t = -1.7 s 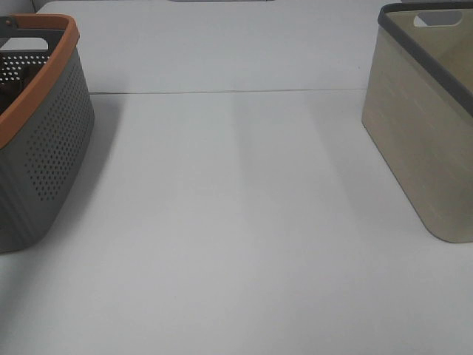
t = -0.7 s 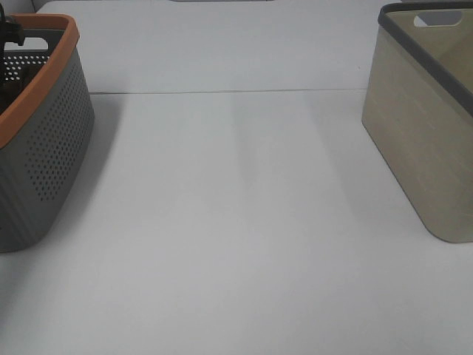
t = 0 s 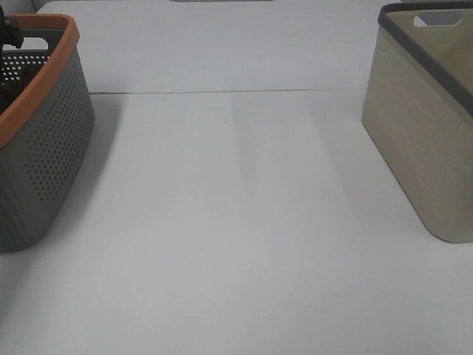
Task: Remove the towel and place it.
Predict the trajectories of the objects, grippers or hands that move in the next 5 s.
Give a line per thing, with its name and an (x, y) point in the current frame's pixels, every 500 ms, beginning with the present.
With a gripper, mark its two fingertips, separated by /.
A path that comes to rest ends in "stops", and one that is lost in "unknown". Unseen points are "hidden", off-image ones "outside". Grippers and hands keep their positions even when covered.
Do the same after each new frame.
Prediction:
brown towel: (6, 92) (6, 92) (6, 92) (6, 92) (6, 92) (6, 92) (6, 87) (10, 61) (49, 43) (106, 32) (163, 21)

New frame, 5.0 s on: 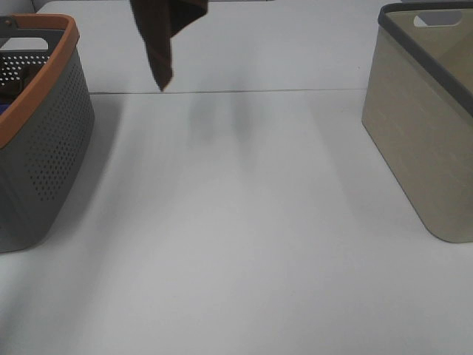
brown towel: (163, 21) (184, 29) (205, 37) (209, 38) (210, 39) (209, 39) (207, 38) (215, 41) (226, 43) (232, 42) (231, 41)
right gripper: outside outside outside outside outside (305, 55)/(336, 51) (230, 20)/(250, 23) (201, 22)/(215, 23) outside outside outside

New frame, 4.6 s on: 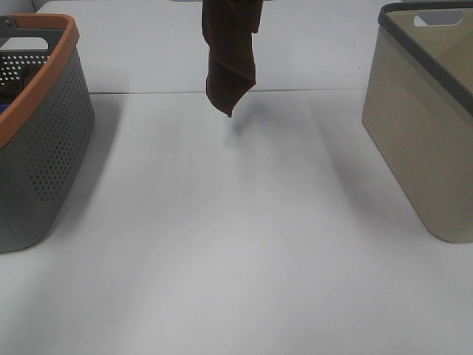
right gripper: outside outside outside (223, 27)/(236, 30) (218, 26)/(244, 30) (232, 14)/(253, 17) outside outside outside outside outside

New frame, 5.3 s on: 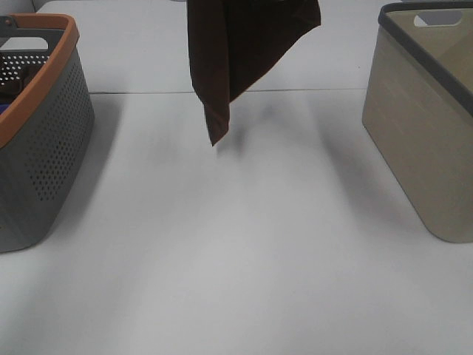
brown towel: (238, 38) (230, 45) (239, 58) (237, 45) (235, 42) (247, 59) (252, 86) (257, 113) (255, 130) (253, 145) (250, 154)
left gripper: outside outside outside outside outside outside outside (160, 101)/(166, 102) (150, 141)/(156, 142) (138, 180)/(144, 181) (132, 194)/(138, 194)
right gripper: outside outside outside outside outside outside outside (330, 97)/(335, 99) (321, 110)/(327, 112) (327, 171)/(333, 172) (331, 194)/(337, 195)

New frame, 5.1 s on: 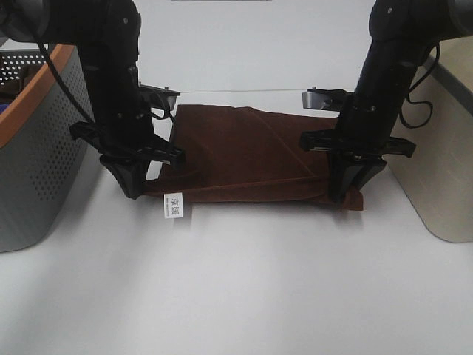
brown towel: (250, 157) (247, 176) (242, 179) stops
left gripper: (131, 197)/(137, 197) (120, 202)/(126, 202) (107, 196)/(138, 206) outside outside outside outside outside outside outside outside
right gripper: (333, 200)/(338, 200) (322, 200)/(366, 200) (327, 186)/(375, 186) (345, 128)/(396, 127) (360, 77)/(415, 76) outside outside outside outside outside outside

